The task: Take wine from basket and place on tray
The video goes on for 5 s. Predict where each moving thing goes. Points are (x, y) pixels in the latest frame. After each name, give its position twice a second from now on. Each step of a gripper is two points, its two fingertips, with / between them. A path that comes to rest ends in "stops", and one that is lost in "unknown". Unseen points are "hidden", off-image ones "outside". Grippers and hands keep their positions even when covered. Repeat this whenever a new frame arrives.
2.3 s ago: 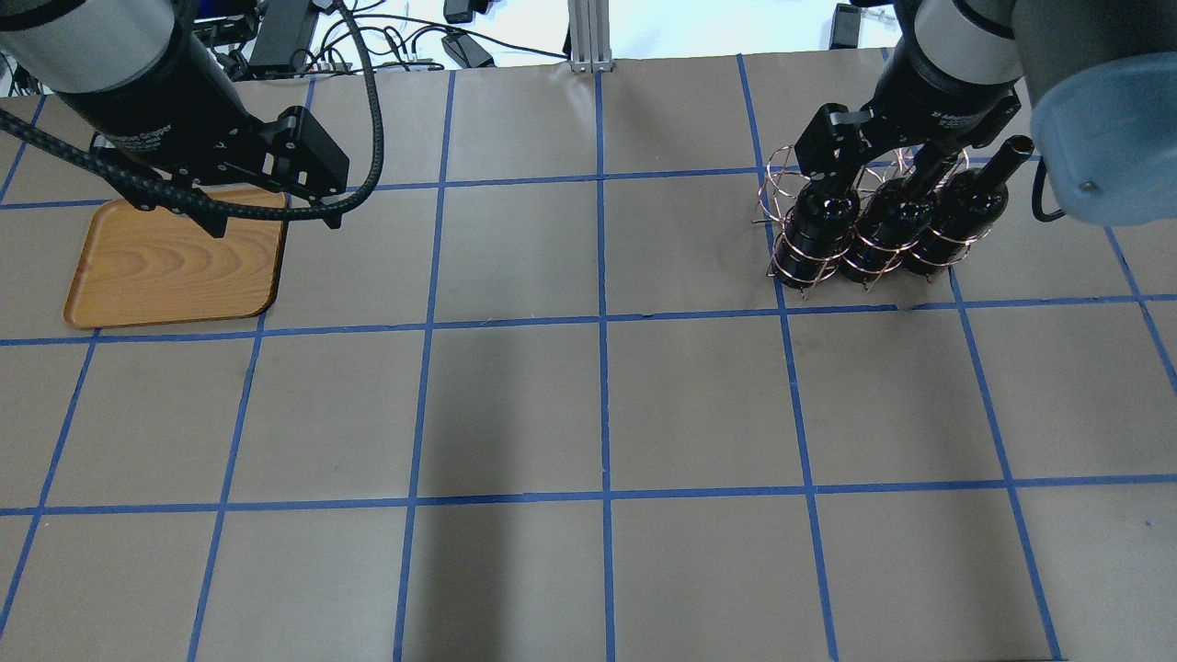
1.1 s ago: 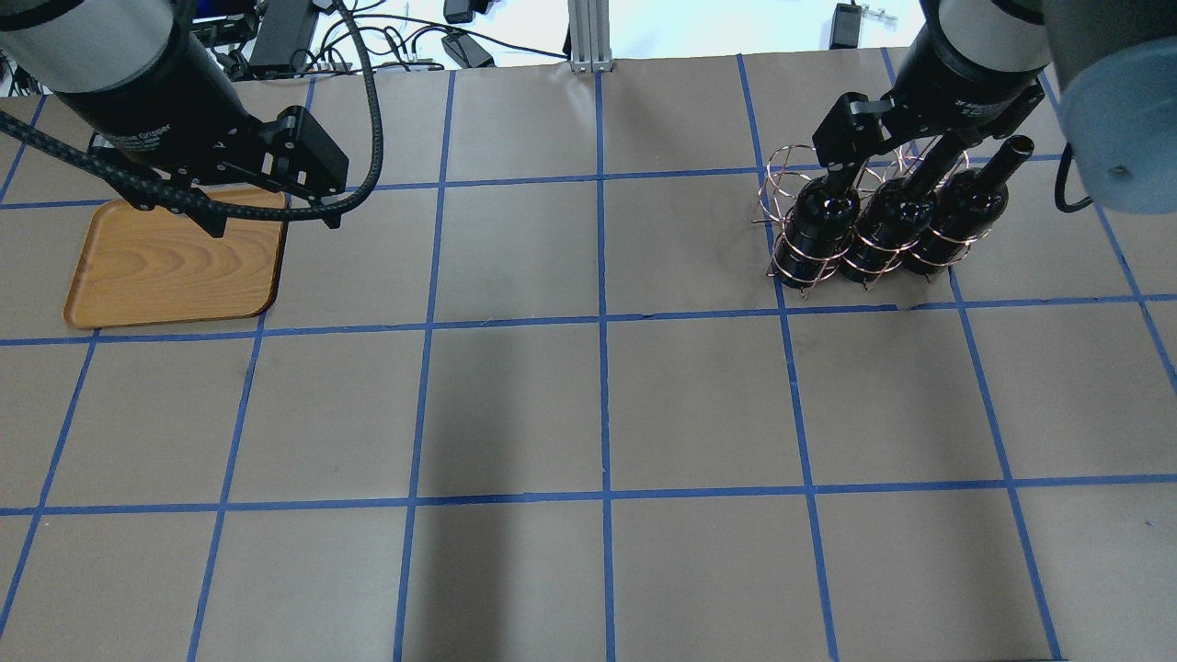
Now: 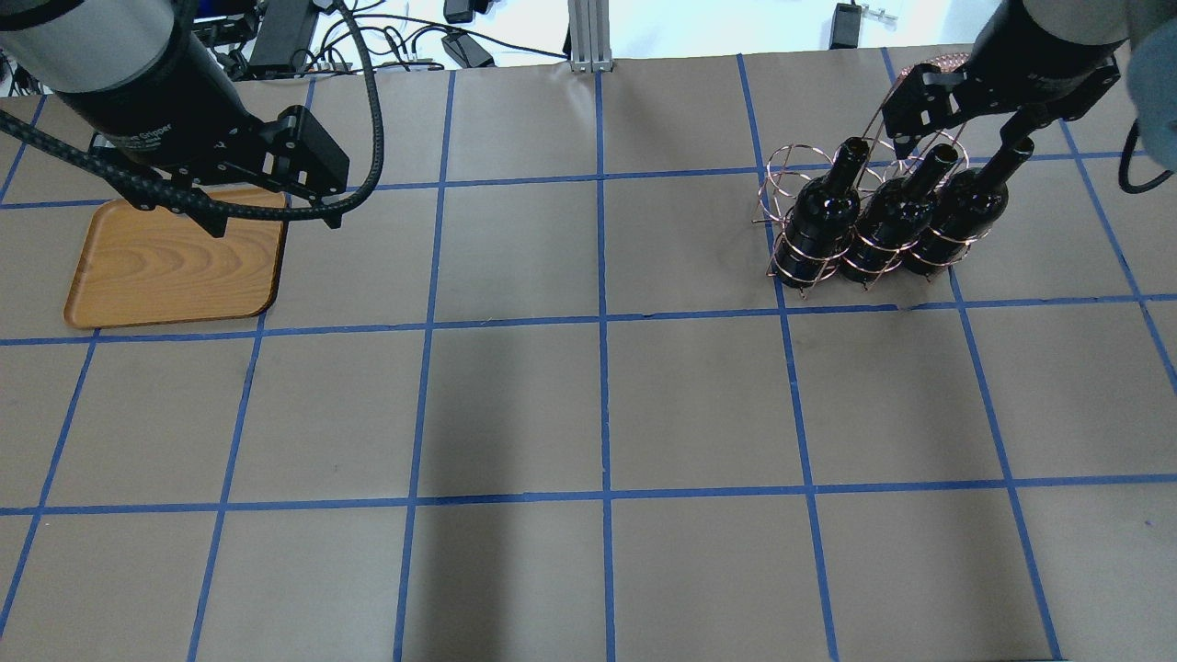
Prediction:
robot's right gripper: (903, 149)/(1002, 140) (893, 150)/(980, 136) (886, 169)/(962, 156) (888, 181)/(954, 166) (889, 196)/(949, 178) (898, 204)/(951, 188) (905, 206)/(942, 196) (909, 201)/(941, 192) (900, 199)/(961, 180) (907, 197)/(949, 185) (909, 190)/(950, 178)

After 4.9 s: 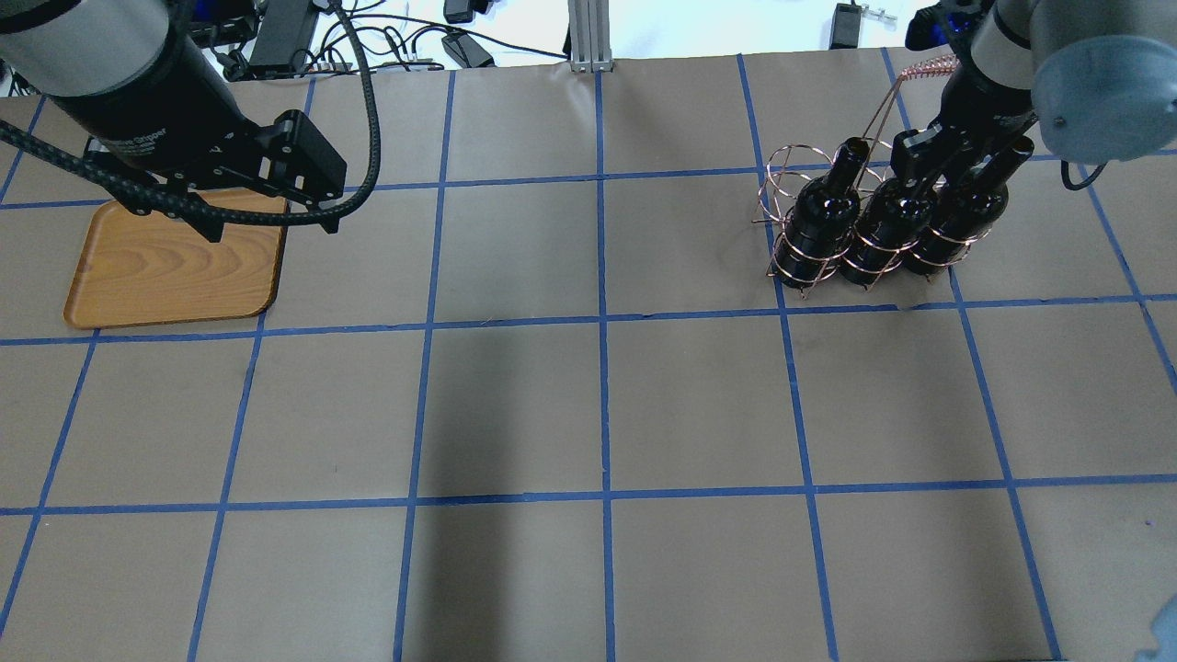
dark wine bottle: (896, 215) (896, 215) (896, 215) (896, 215) (900, 210) (912, 195) (935, 183) (928, 184) (858, 199) (730, 232) (634, 266)
robot's left gripper: (223, 232)/(331, 223) (224, 233)/(331, 224) (226, 234)/(333, 225) (228, 235)/(335, 226) (229, 236)/(335, 226) (228, 236)/(335, 227) (227, 236)/(334, 226) (227, 236)/(334, 227) (224, 235)/(331, 225) (210, 233)/(318, 223) (195, 230)/(302, 221)
robot's right gripper: (909, 190)/(950, 178) (909, 191)/(941, 182) (912, 184)/(942, 175) (915, 183)/(941, 176) (921, 174)/(947, 166) (941, 142)/(970, 133) (968, 133)/(999, 124) (986, 129)/(1021, 121) (892, 146)/(929, 139) (742, 186)/(777, 182) (608, 231)/(640, 227)

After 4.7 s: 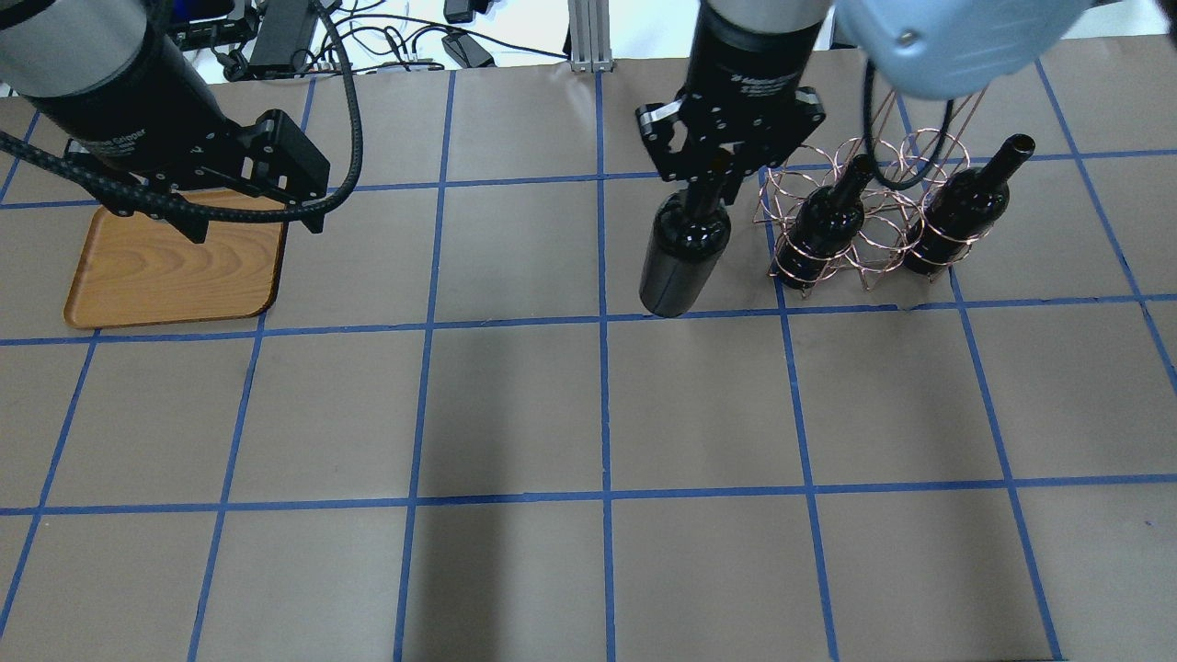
dark wine bottle: (688, 245) (608, 275) (581, 286) (573, 294) (575, 299) (569, 298) stops
robot's left gripper: (207, 232)/(315, 222) (187, 229)/(295, 221) (164, 215)/(270, 207) (153, 206)/(258, 200) (156, 212)/(260, 206) (157, 212)/(262, 207) (159, 212)/(264, 207) (194, 212)/(295, 203) (340, 221)/(438, 210) (457, 228)/(547, 216) (519, 244)/(601, 229)
robot's right gripper: (692, 200)/(726, 197) (586, 243)/(618, 238) (561, 255)/(591, 250) (561, 265)/(590, 260) (565, 270)/(593, 264) (557, 270)/(585, 264) (541, 263)/(598, 253) (593, 195)/(683, 187) (776, 118)/(872, 117) (817, 143)/(917, 131) (816, 155)/(916, 143)

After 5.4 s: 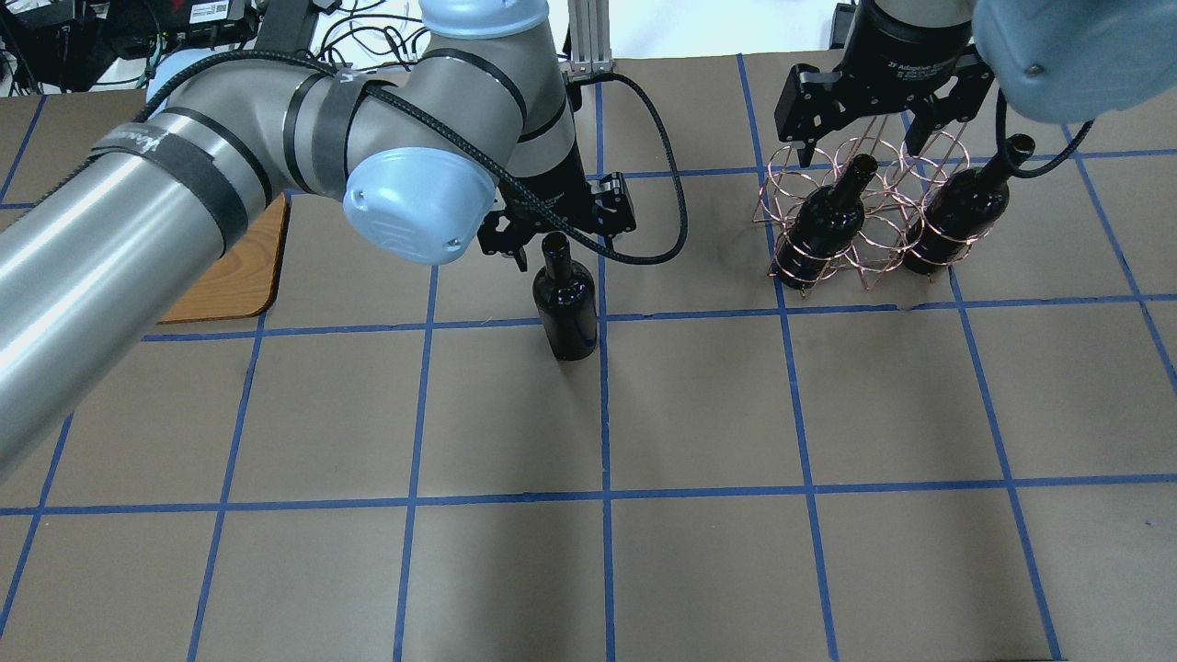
dark wine bottle: (565, 298) (565, 298) (565, 298) (565, 298) (565, 298) (550, 290) (497, 271) (393, 245) (251, 212) (175, 202) (159, 212)
robot's left gripper: (526, 259)/(605, 246) (525, 273)/(600, 261) (526, 270)/(592, 259) (534, 267)/(580, 259) (539, 260)/(575, 253) (538, 257)/(565, 252) (487, 228)/(515, 221) (337, 199)/(364, 194) (167, 151)/(194, 150) (101, 144)/(127, 143) (91, 160)/(116, 159)
robot's right gripper: (808, 158)/(908, 148) (786, 174)/(884, 169) (784, 186)/(881, 182) stops

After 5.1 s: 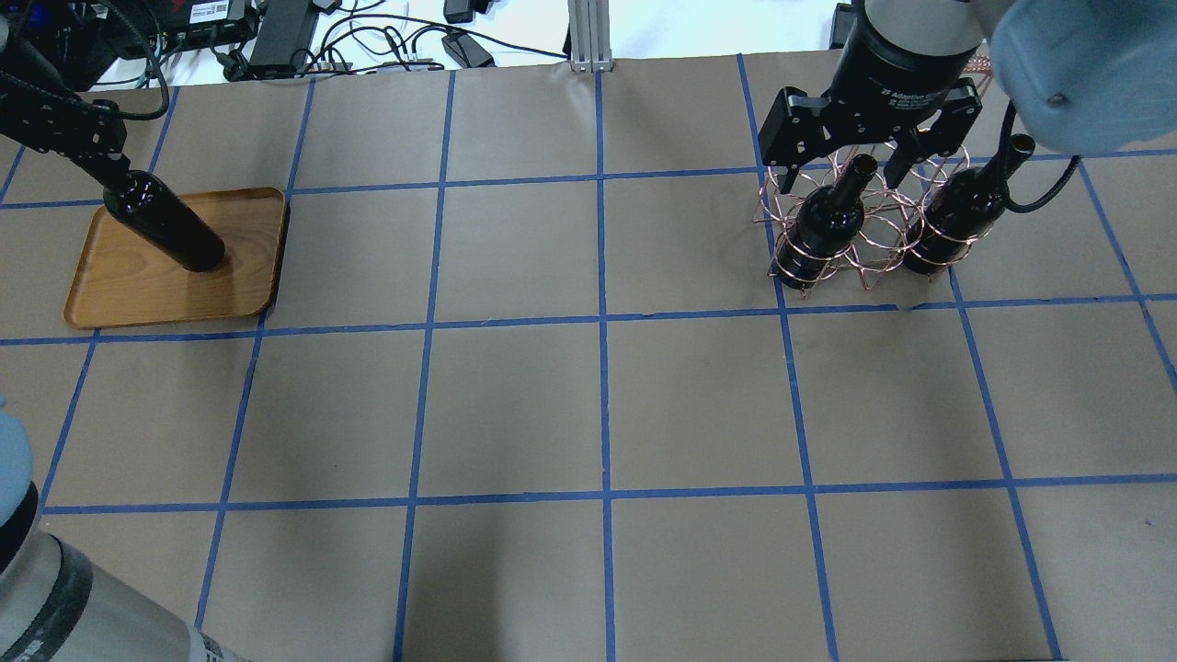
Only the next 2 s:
robot's left gripper: (91, 163)/(116, 163) (88, 171)/(126, 170) (37, 157)/(114, 156) (71, 114)/(164, 118) (261, 142)/(360, 144)

